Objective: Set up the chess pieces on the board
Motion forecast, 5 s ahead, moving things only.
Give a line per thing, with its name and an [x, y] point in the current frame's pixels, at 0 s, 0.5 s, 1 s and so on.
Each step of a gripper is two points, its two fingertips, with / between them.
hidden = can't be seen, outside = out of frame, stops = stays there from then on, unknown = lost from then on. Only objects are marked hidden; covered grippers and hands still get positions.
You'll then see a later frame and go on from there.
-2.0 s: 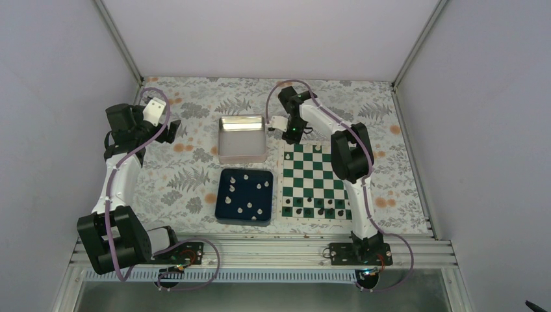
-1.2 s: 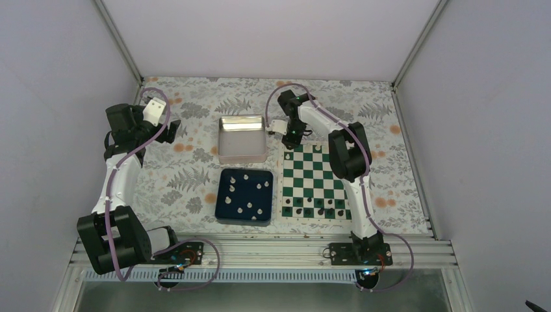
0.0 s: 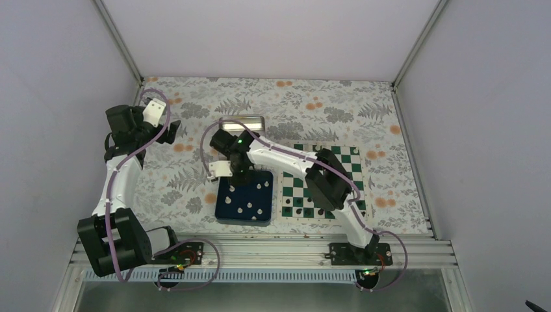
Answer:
white chess piece: [232, 188] [232, 188] [232, 188] hidden hidden hidden hidden hidden [300, 146] stops
robot's right gripper: [235, 185]/[234, 177] [233, 184]/[232, 176] [233, 190]/[232, 182] [233, 190]/[232, 182] [234, 191]/[233, 183] [233, 189]/[233, 187] [239, 177]/[239, 176] [291, 134]/[291, 134] [299, 143]/[299, 142] stops

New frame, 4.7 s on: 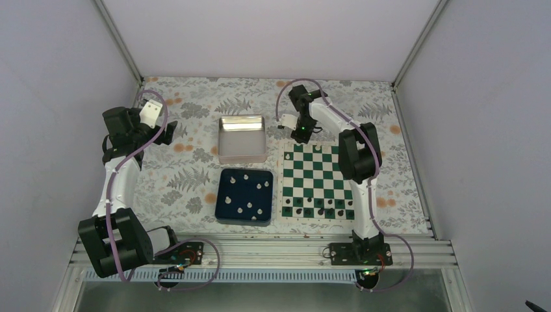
robot's right gripper: [300, 142]/[300, 141] [300, 144]/[300, 144] [299, 147]/[300, 143] [289, 140]/[292, 130] [238, 177]/[237, 166] [236, 180]/[235, 171] [232, 185]/[232, 175] [234, 184]/[234, 174] [234, 185]/[234, 175] [234, 183]/[234, 180] [237, 178]/[237, 177]

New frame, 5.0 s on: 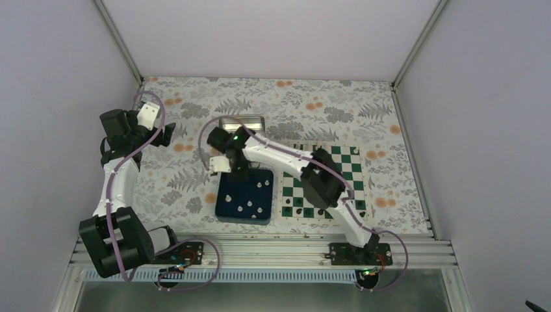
robot's right gripper: [239, 176]/[239, 174] [310, 126]/[310, 124] [345, 141]/[346, 140] [339, 148]/[340, 147] [337, 150]/[338, 149] [335, 151]/[339, 147] [305, 140]/[309, 130] [241, 182]/[240, 170] [232, 196]/[230, 184] [229, 201]/[226, 190] [226, 200]/[225, 193]

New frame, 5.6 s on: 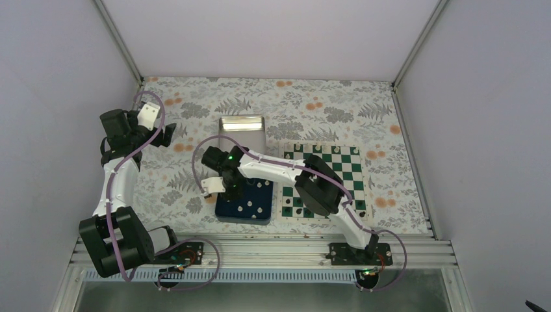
robot's right gripper: [228, 198]/[227, 196] [239, 169]/[239, 167] [337, 116]/[338, 114] [348, 142]/[349, 141] [345, 143]/[346, 142] [337, 145]/[338, 144] [333, 146]/[334, 145] [332, 147]/[333, 147] [331, 145]/[332, 144] [333, 147]/[334, 146] [341, 147]/[342, 146]

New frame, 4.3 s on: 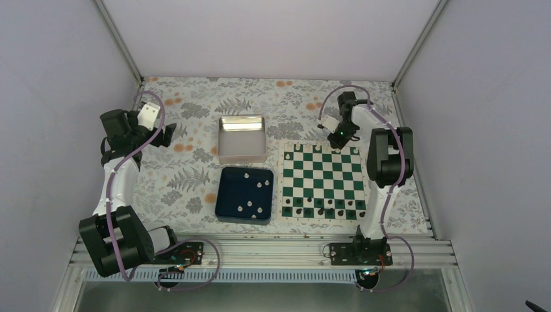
robot's right gripper: [333, 147]/[333, 146] [339, 147]/[339, 146] [337, 148]/[338, 147] [338, 151]/[339, 150] [344, 149]/[344, 149] [344, 147]/[345, 146] [346, 156]/[347, 156] [351, 151]/[352, 151] [350, 151]/[351, 150] [349, 149]/[350, 149] [346, 146]/[347, 146]

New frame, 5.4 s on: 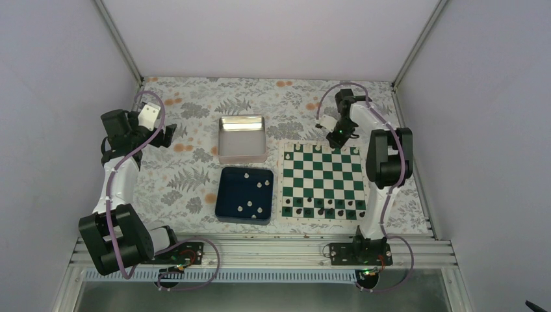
robot's right gripper: [333, 147]/[334, 146] [334, 147]/[335, 146] [344, 143]/[344, 143] [348, 140]/[349, 139] [351, 142]/[352, 142] [349, 144]/[350, 143] [347, 147]/[348, 146] [347, 150]/[348, 149] stops

